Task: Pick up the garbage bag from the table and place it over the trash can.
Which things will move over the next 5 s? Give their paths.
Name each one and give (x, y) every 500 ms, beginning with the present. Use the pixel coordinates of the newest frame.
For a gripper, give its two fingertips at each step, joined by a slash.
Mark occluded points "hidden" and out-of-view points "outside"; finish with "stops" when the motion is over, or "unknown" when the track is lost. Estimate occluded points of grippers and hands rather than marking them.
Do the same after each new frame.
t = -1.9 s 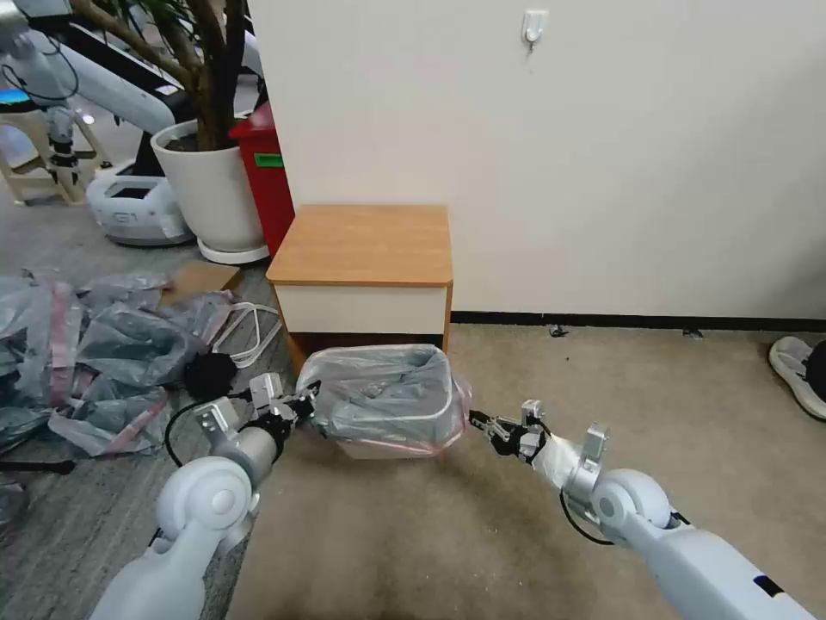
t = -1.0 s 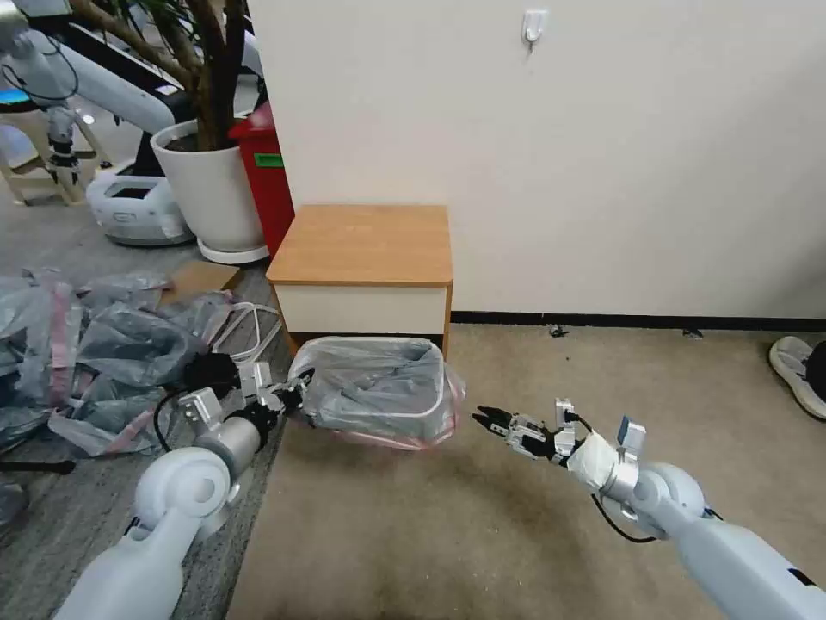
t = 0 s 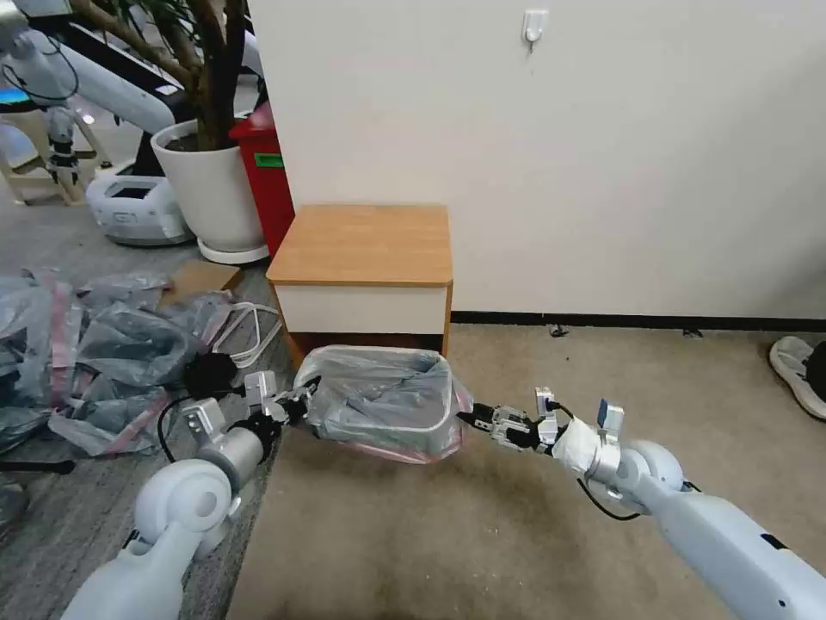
pale rectangular trash can: (376, 400) (378, 407) (383, 409) (385, 410) (385, 415) (387, 419) (391, 421) (388, 416) (383, 409) (379, 403) (378, 403)
translucent gray garbage bag: (383, 402) (383, 407) (386, 410) (387, 412) (387, 415) (389, 419) (392, 421) (389, 414) (384, 404) (380, 397) (378, 399)
robot's left gripper: (316, 379)/(319, 378) (319, 387)/(322, 386) (324, 387)/(327, 386) (330, 382)/(333, 381) (327, 390)/(330, 389) (327, 396)/(330, 395) (335, 395)/(337, 394) (338, 396)/(341, 394) (327, 386)/(329, 385) (317, 383)/(320, 383) (311, 382)/(314, 381)
robot's right gripper: (465, 405)/(461, 414) (458, 412)/(458, 413) (459, 416)/(459, 416) (449, 431)/(449, 431) (452, 436)/(452, 436) (457, 440)/(457, 440) (456, 445)/(456, 445) (457, 443)/(457, 443) (473, 428)/(462, 439) (503, 414)/(477, 436) (536, 350)/(502, 391)

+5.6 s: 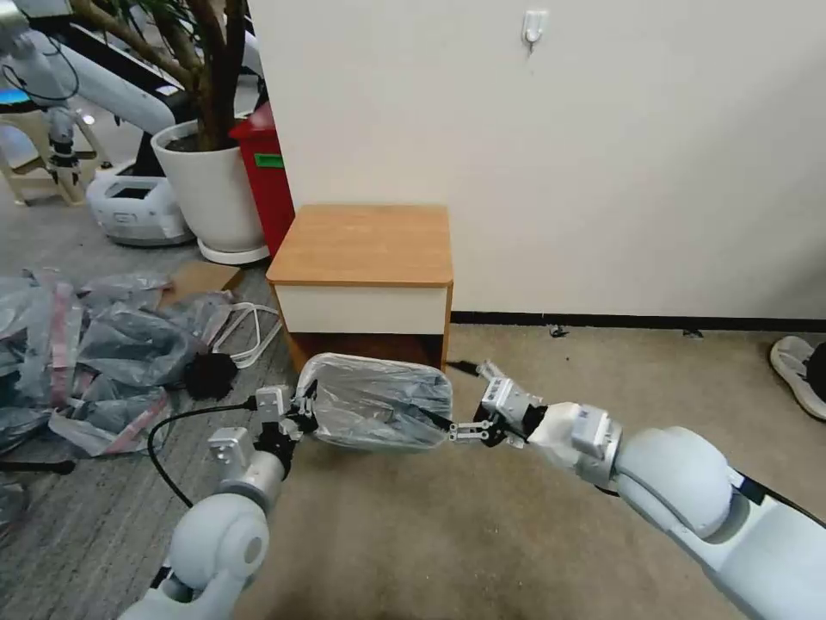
pale rectangular trash can: (376, 403) (386, 413) (396, 416) (400, 417) (404, 419) (407, 420) (407, 417) (403, 417) (403, 420) stops
translucent gray garbage bag: (376, 402) (386, 413) (396, 416) (400, 417) (404, 419) (407, 420) (407, 417) (403, 417) (403, 420) stops
robot's left gripper: (312, 383)/(315, 383) (327, 388)/(330, 388) (338, 390)/(342, 390) (351, 393)/(354, 393) (356, 395)/(360, 396) (349, 390)/(352, 390) stops
robot's right gripper: (449, 361)/(424, 410) (420, 392)/(415, 407) (411, 420)/(411, 420) (407, 428)/(407, 428) (410, 426)/(410, 427) (395, 420)/(395, 421) (398, 422)/(398, 422) (386, 421)/(386, 421) stops

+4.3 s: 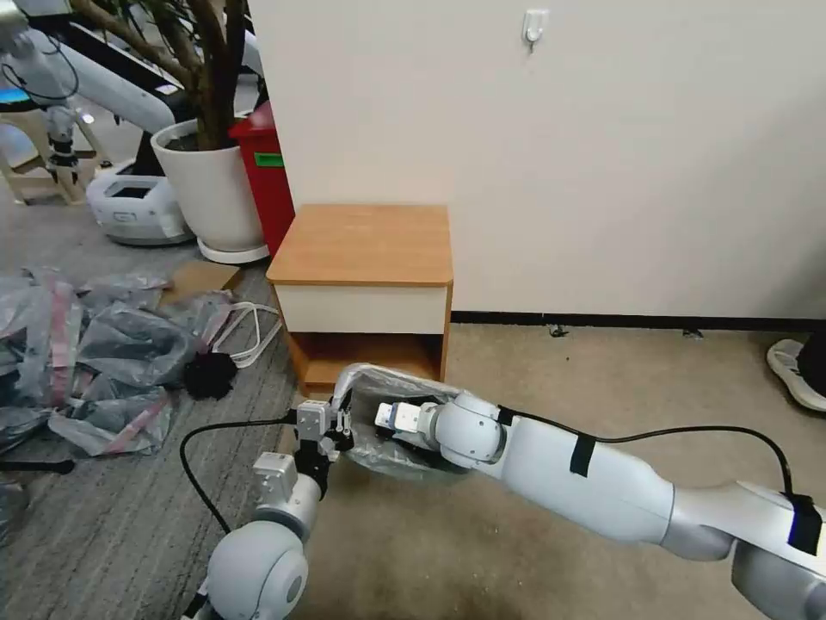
pale rectangular trash can: (403, 422) (407, 424) (405, 422) (401, 416) (407, 416) (422, 428) (438, 468) (420, 482) (422, 483) stops
translucent gray garbage bag: (403, 422) (407, 424) (405, 422) (401, 416) (407, 416) (422, 425) (439, 461) (421, 474) stops
robot's left gripper: (347, 391)/(350, 391) (347, 391)/(351, 392) (345, 390)/(348, 390) (342, 388)/(345, 388) (345, 385)/(348, 385) (362, 408)/(365, 407) (373, 446)/(376, 444) (349, 464)/(351, 463) (341, 460)/(365, 452) (332, 454)/(377, 439) (231, 372)/(298, 373)
robot's right gripper: (387, 424)/(387, 424) (387, 421)/(387, 421) (384, 420)/(384, 420) (387, 413)/(387, 413) (403, 401)/(403, 401) (499, 303)/(499, 304) (597, 268)/(583, 271) (614, 289)/(560, 297) (630, 294)/(560, 304) (643, 290)/(571, 298) (685, 307)/(602, 316)

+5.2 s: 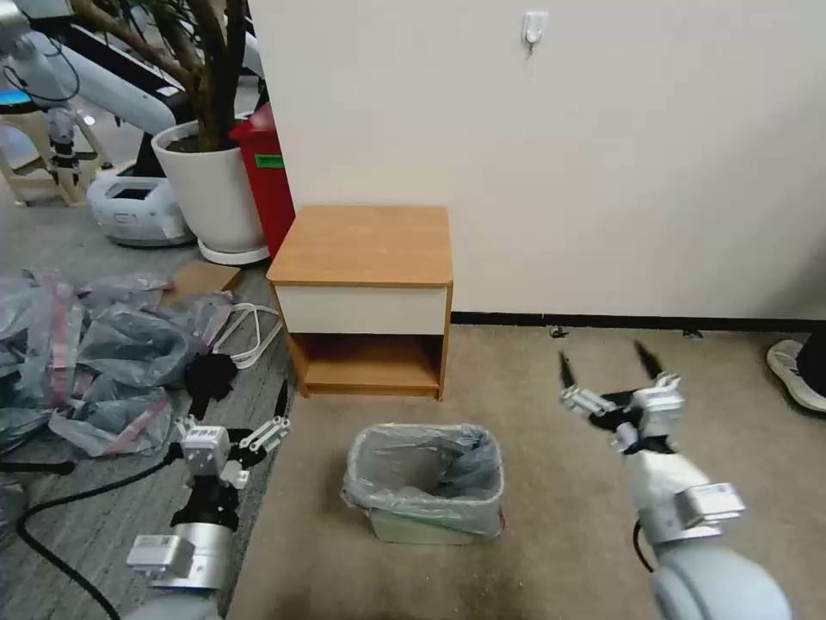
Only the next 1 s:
robot's left gripper: (214, 382)/(285, 383) (226, 404)/(293, 404) (226, 404)/(293, 403)
robot's right gripper: (638, 342)/(565, 352) (599, 382)/(535, 393) (600, 382)/(536, 392)

